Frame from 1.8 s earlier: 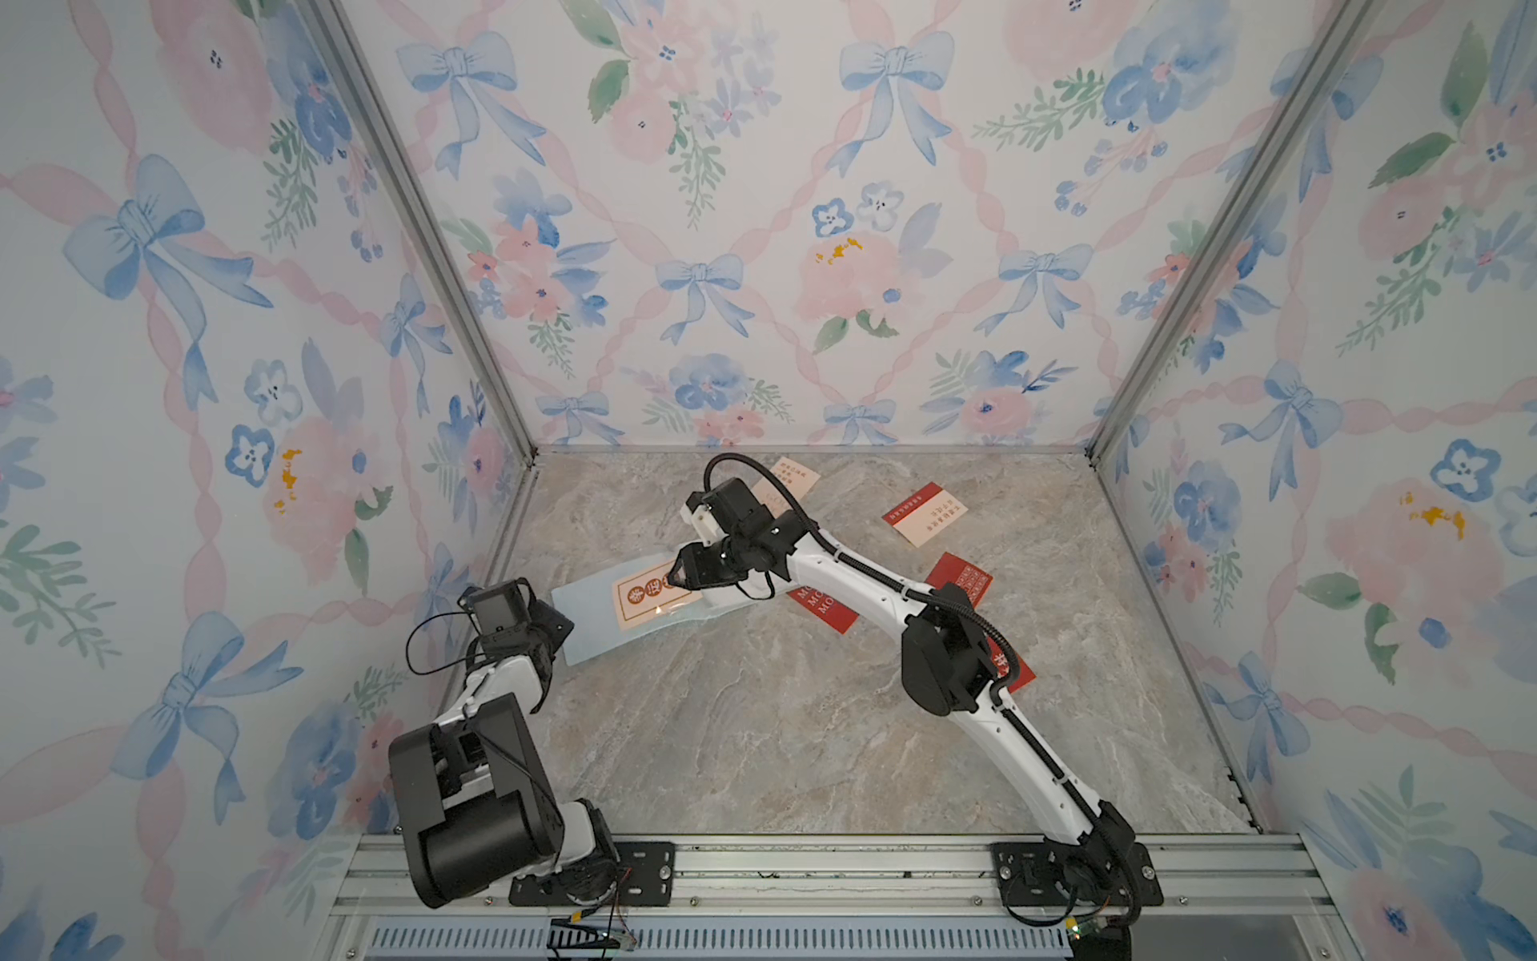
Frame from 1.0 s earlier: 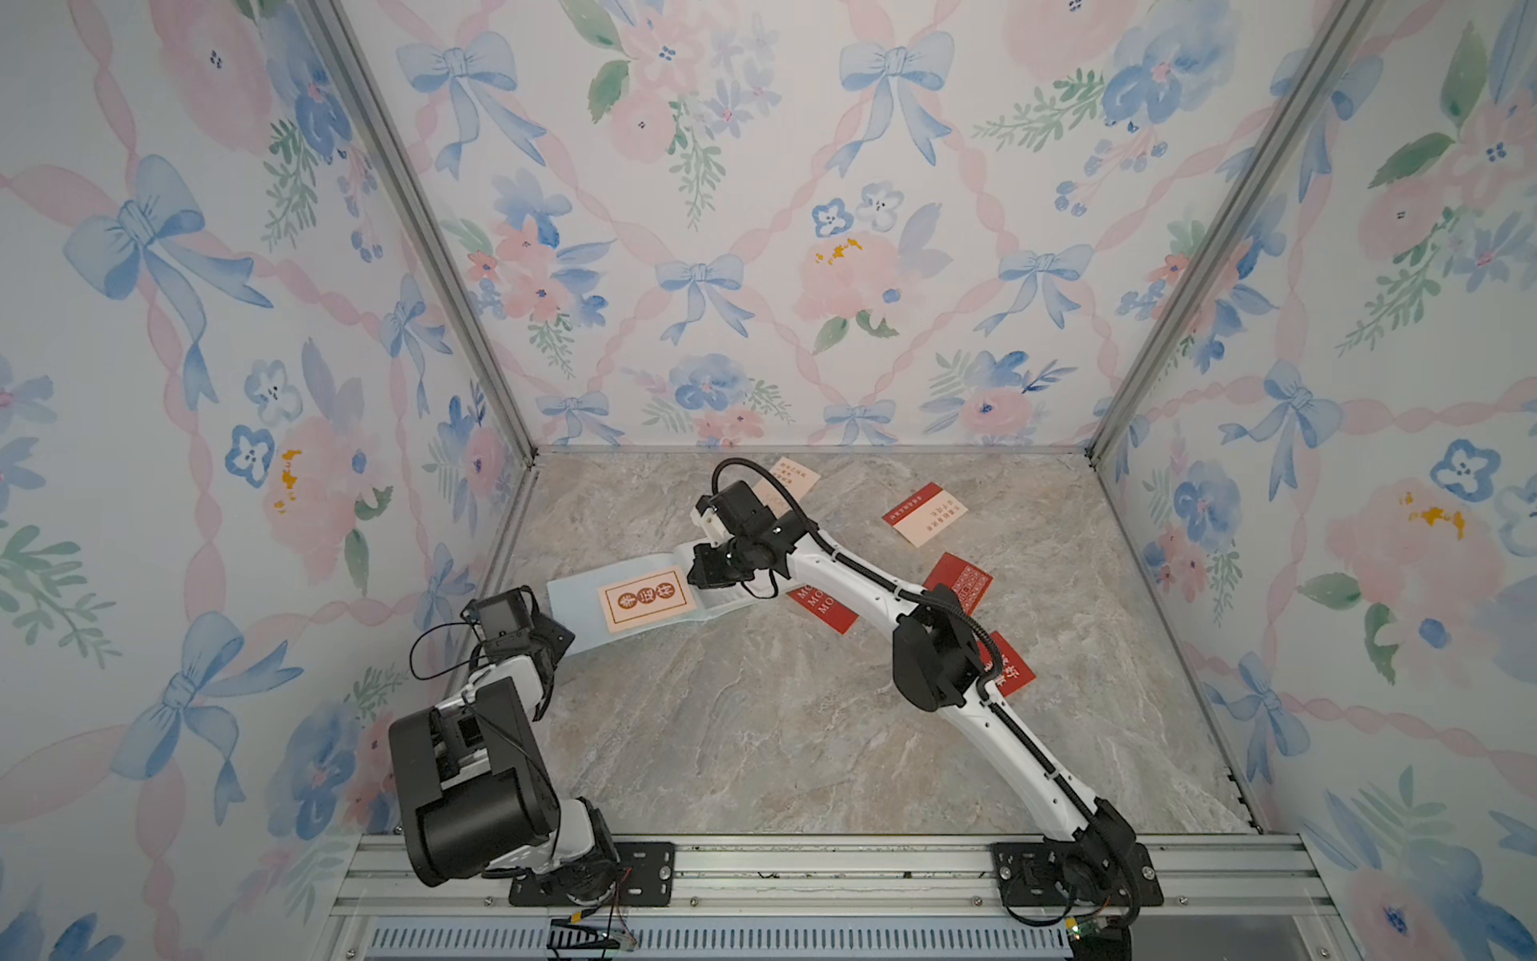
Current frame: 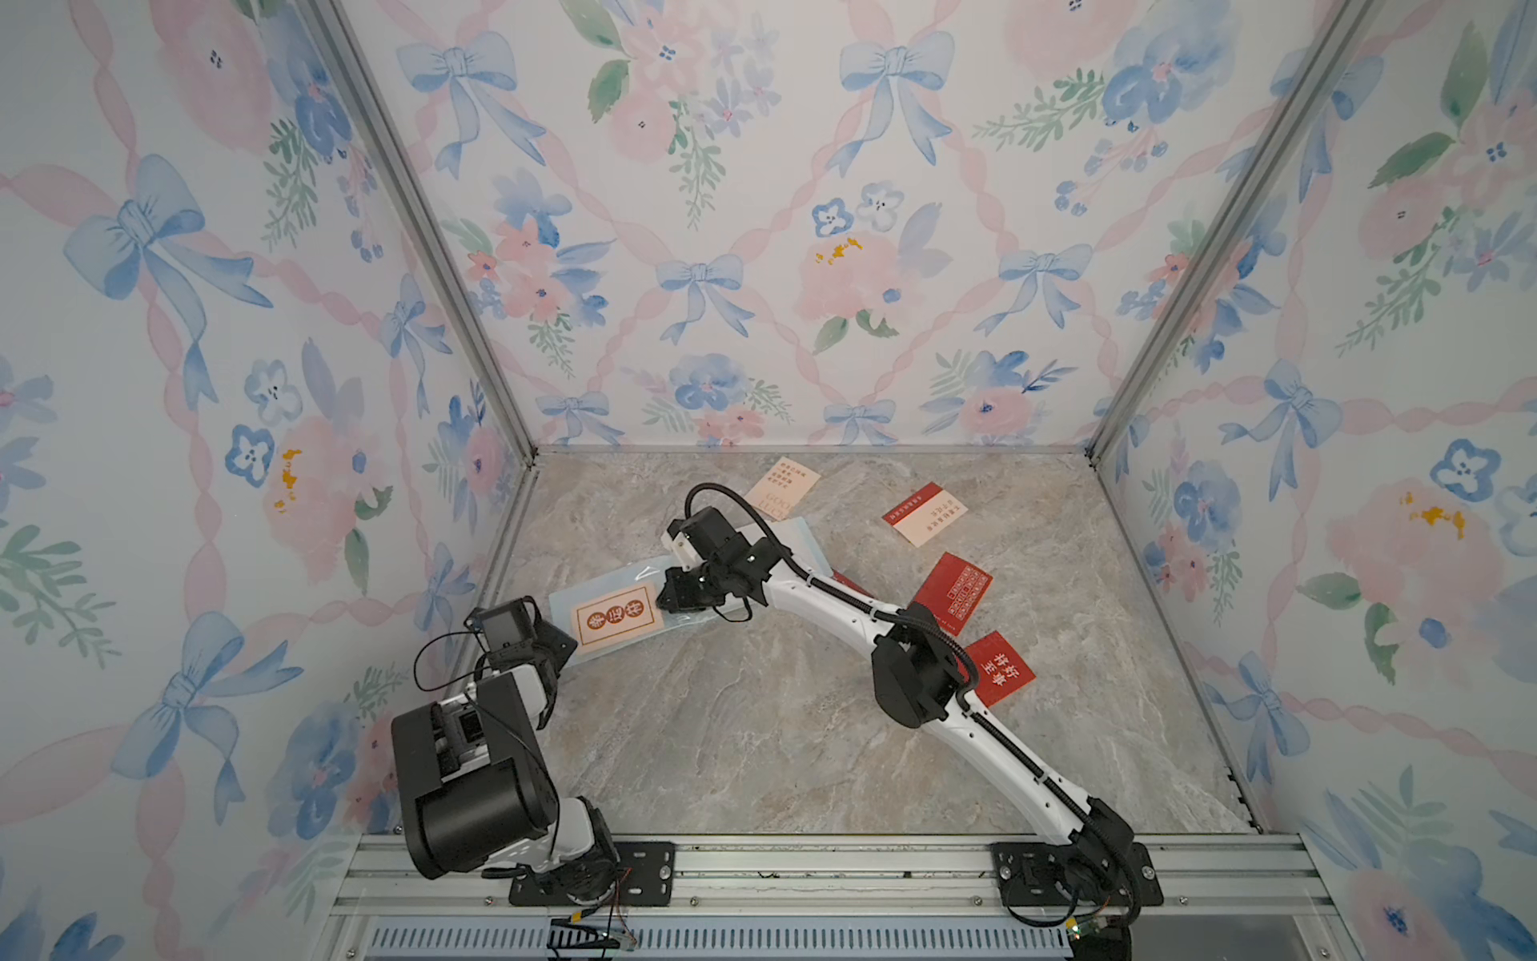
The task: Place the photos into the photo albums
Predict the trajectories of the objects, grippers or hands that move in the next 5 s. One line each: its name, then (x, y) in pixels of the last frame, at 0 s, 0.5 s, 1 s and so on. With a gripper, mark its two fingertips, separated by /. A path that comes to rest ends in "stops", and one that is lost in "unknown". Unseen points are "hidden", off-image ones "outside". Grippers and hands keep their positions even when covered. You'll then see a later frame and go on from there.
red card with rows of text: (949, 591) (949, 591) (949, 591) (949, 591) (949, 591) (949, 591) (944, 599) (935, 614) (901, 646) (879, 678) (867, 697)
robot's left gripper: (550, 649)/(551, 648) (531, 633)/(531, 632) (581, 564)/(582, 563) (735, 532)/(736, 531) (865, 583)/(873, 583) (894, 594)/(907, 595) (918, 619)/(931, 621) (878, 608)/(889, 605) (833, 613)/(844, 610) (785, 656)/(797, 652) (813, 688)/(827, 685)
robot's right gripper: (655, 605)/(657, 605) (669, 605)/(672, 605) (733, 540)/(739, 540) (889, 539)/(898, 543) (965, 552)/(984, 562) (966, 568)/(989, 578) (964, 535)/(986, 545) (944, 565)/(966, 576) (905, 607)/(928, 615) (888, 642)/(911, 649) (878, 672)/(903, 678)

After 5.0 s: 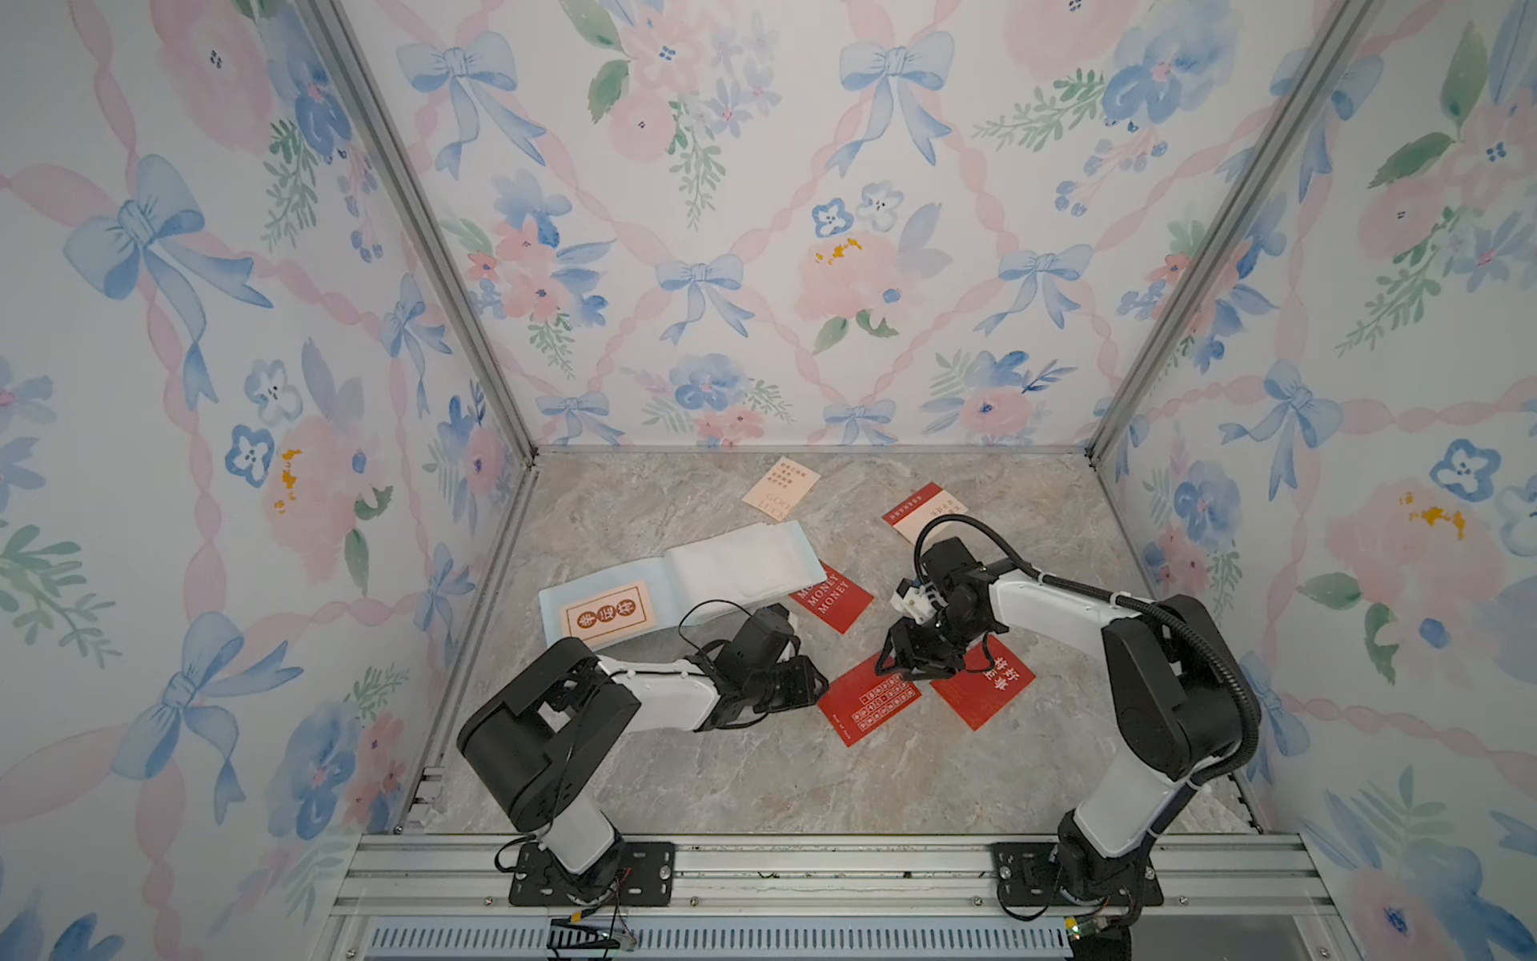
red card with rows of text: (867, 697) (867, 697) (865, 699) (845, 689) (837, 679) (832, 664) (819, 632) (804, 596) (790, 569) (788, 572) (718, 579)
robot's left gripper: (813, 688)/(827, 685) (802, 694)/(817, 690) (820, 724)/(836, 721) (794, 693)/(808, 688) (787, 685)/(801, 680) (758, 666)/(774, 659) (747, 603)/(762, 594) (758, 577)/(769, 572) (753, 573)/(762, 568) (750, 566)/(751, 566) (686, 576)/(686, 576)
robot's right gripper: (878, 672)/(903, 678) (894, 658)/(921, 662) (875, 675)/(900, 677) (868, 677)/(888, 684) (854, 653)/(868, 664) (863, 655)/(863, 656) (861, 569)/(861, 569) (855, 540)/(855, 541) (824, 554)/(824, 554) (826, 558)/(827, 558) (816, 560)/(821, 567)

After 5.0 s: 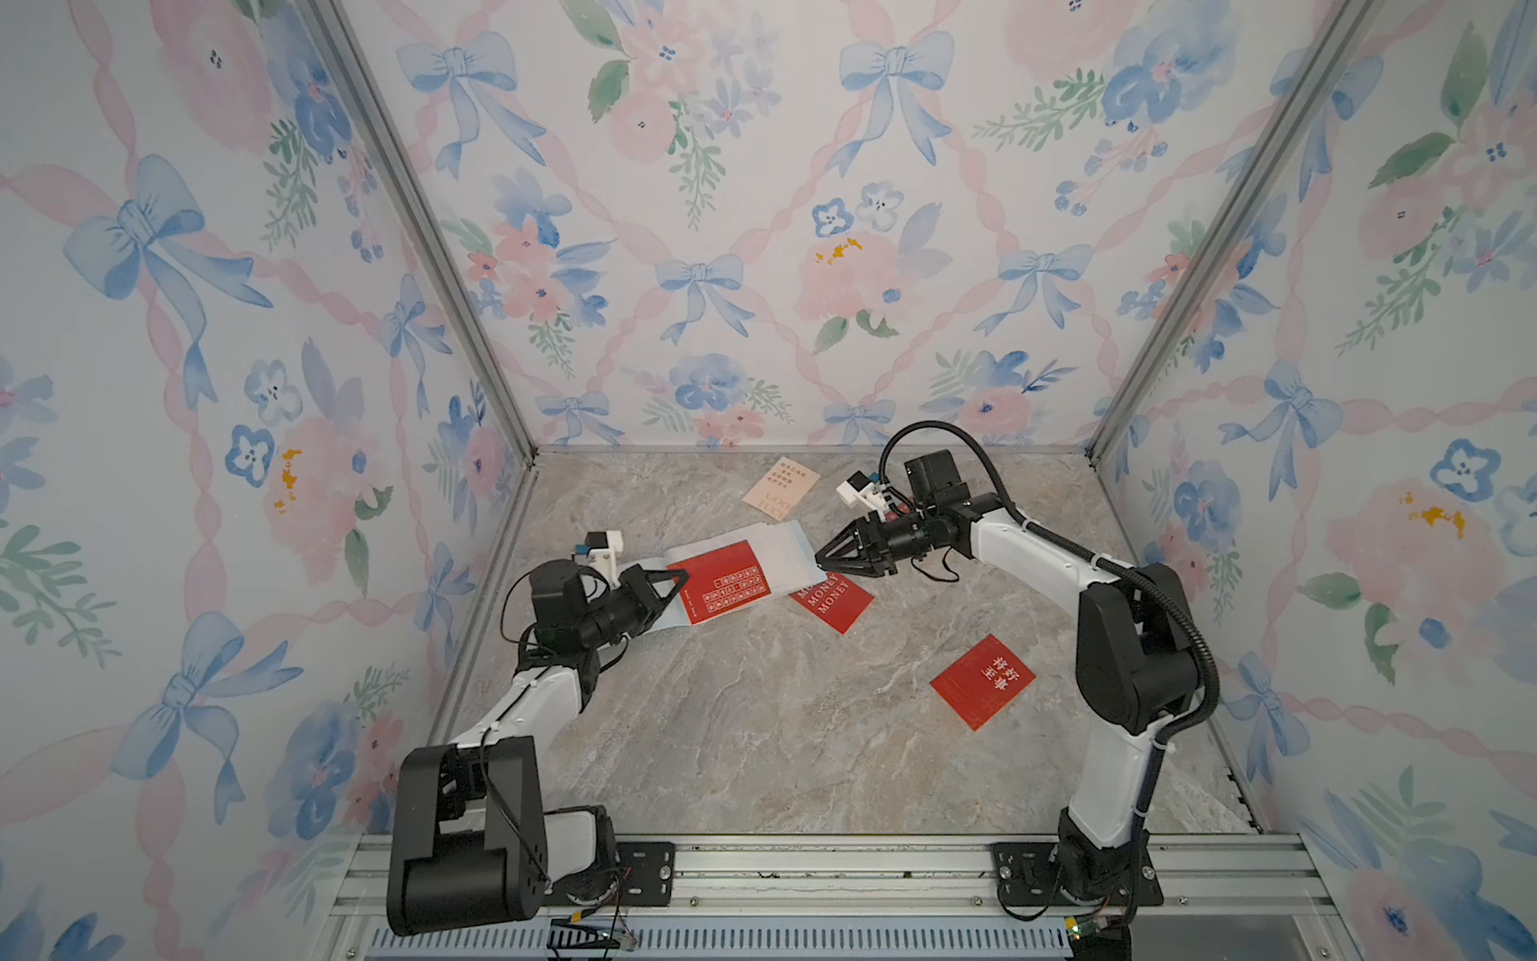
red card with rows of text: (718, 579) (617, 593) (624, 591) (633, 591) (636, 592) (643, 596) (649, 597) (653, 591) (668, 586) (686, 574) (701, 570)
robot's left gripper: (686, 576)/(686, 576) (590, 593)/(590, 593) (594, 586)/(595, 585) (606, 584)/(606, 584) (604, 583)/(604, 583) (613, 595)/(614, 594) (619, 595)/(619, 594) (620, 587)/(621, 587) (634, 587)/(634, 586) (657, 572)/(657, 572) (672, 567)/(672, 566)
robot's right gripper: (816, 560)/(822, 567) (812, 573)/(818, 580) (812, 579)/(820, 585) (814, 584)/(822, 589) (815, 586)/(824, 592) (816, 588)/(825, 593) stops

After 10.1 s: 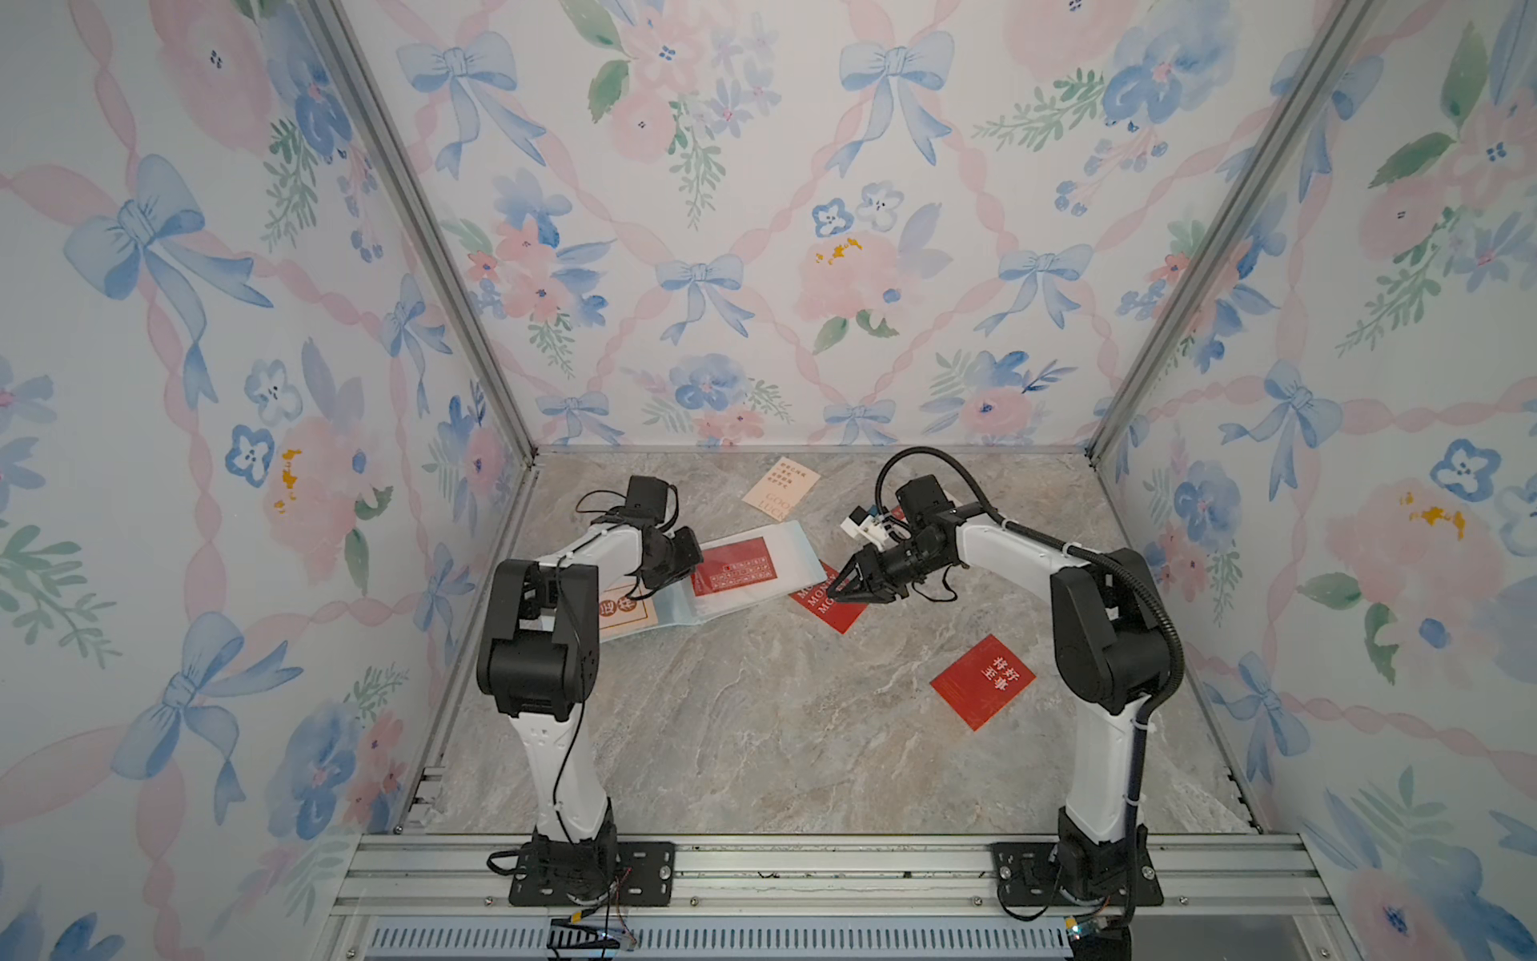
red card with rows of text: (730, 567) (726, 565) (726, 565) (728, 565) (730, 564) (722, 556) (690, 543) hidden hidden hidden hidden
robot's left gripper: (694, 567)/(695, 567) (678, 554)/(679, 554) (679, 571)/(680, 571) (692, 582)/(692, 581) (695, 582)/(695, 582) (696, 581)/(697, 581) (678, 574)/(680, 574) (619, 593)/(622, 591) (520, 606)/(521, 606) (578, 586)/(579, 586) (640, 566)/(641, 565)
robot's right gripper: (829, 593)/(838, 598) (776, 558)/(789, 562) (776, 562)/(791, 567) (768, 560)/(783, 564) (763, 561)/(777, 565) (726, 561)/(736, 569) (683, 550)/(690, 558) (630, 559)/(639, 565) (627, 593)/(638, 599) (692, 563)/(704, 568) (784, 553)/(796, 560)

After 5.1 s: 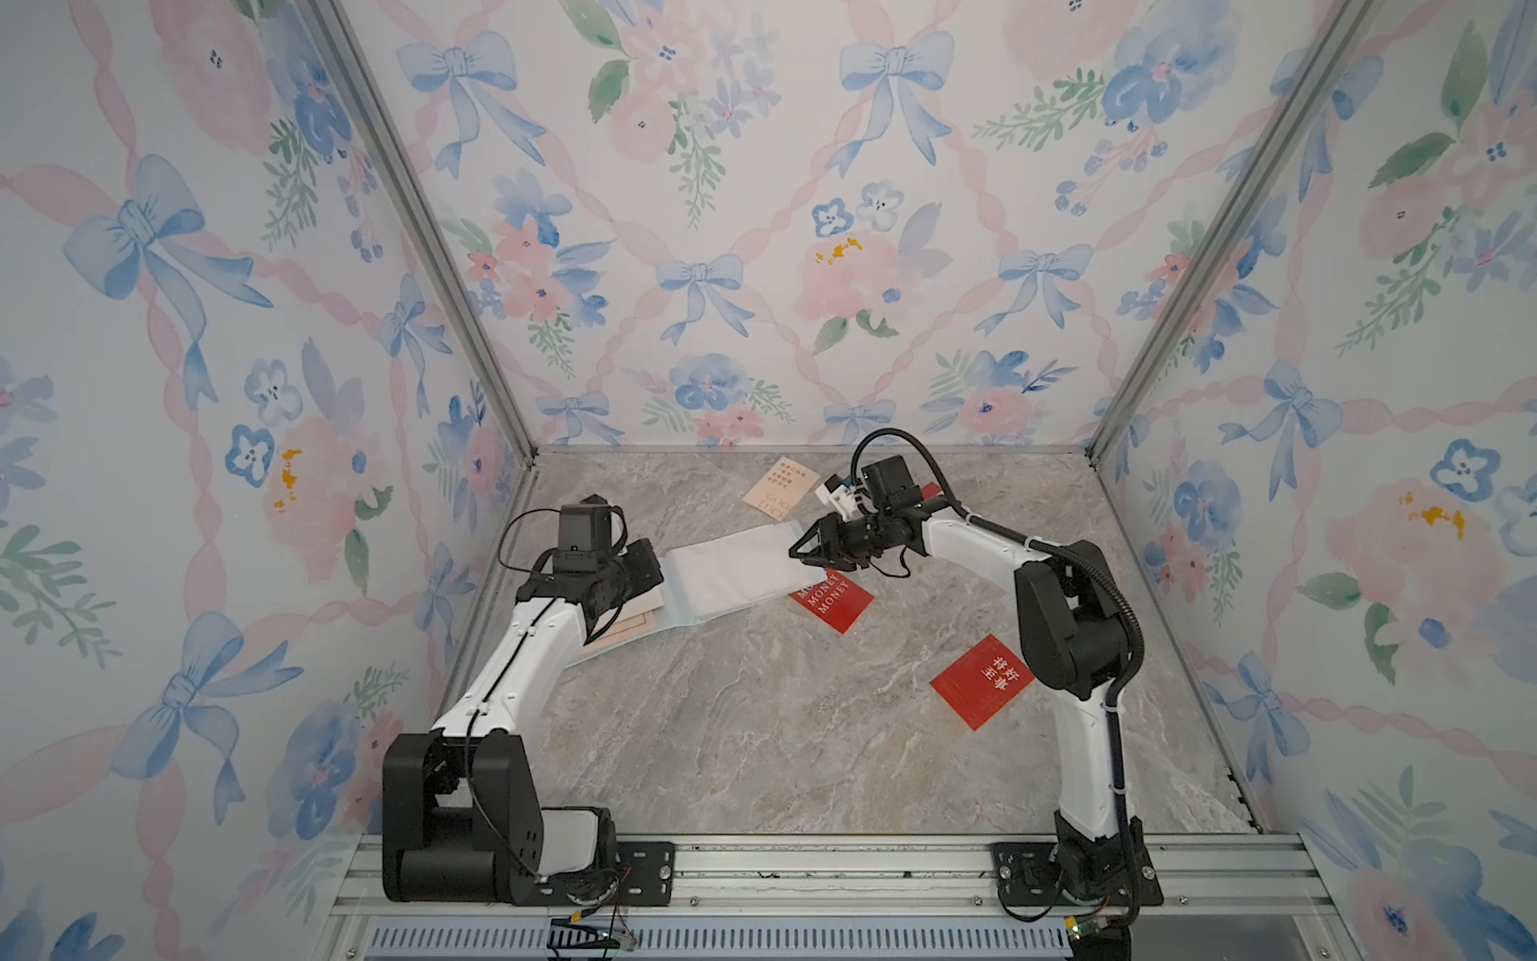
cream card with small red text: (780, 488) (780, 488) (780, 488) (781, 488) (782, 488) (810, 510) (860, 552) (902, 589) stops
robot's left gripper: (652, 566)/(653, 566) (724, 580)/(725, 580) (750, 510)/(750, 509) (751, 467)/(752, 466) (760, 477)/(760, 477) (792, 486)/(793, 486) (857, 526)/(857, 526) (905, 568)/(905, 567) (878, 516)/(879, 516) (863, 549)/(864, 549) (862, 555)/(863, 555)
robot's right gripper: (791, 553)/(804, 559) (849, 533)/(862, 540) (855, 540)/(869, 547) (871, 549)/(885, 556) (879, 557)/(893, 564) (890, 554)/(904, 561) (888, 554)/(903, 561) (912, 566)/(928, 576) (930, 587)/(945, 598) (927, 595)/(943, 606) (922, 601)/(938, 612)

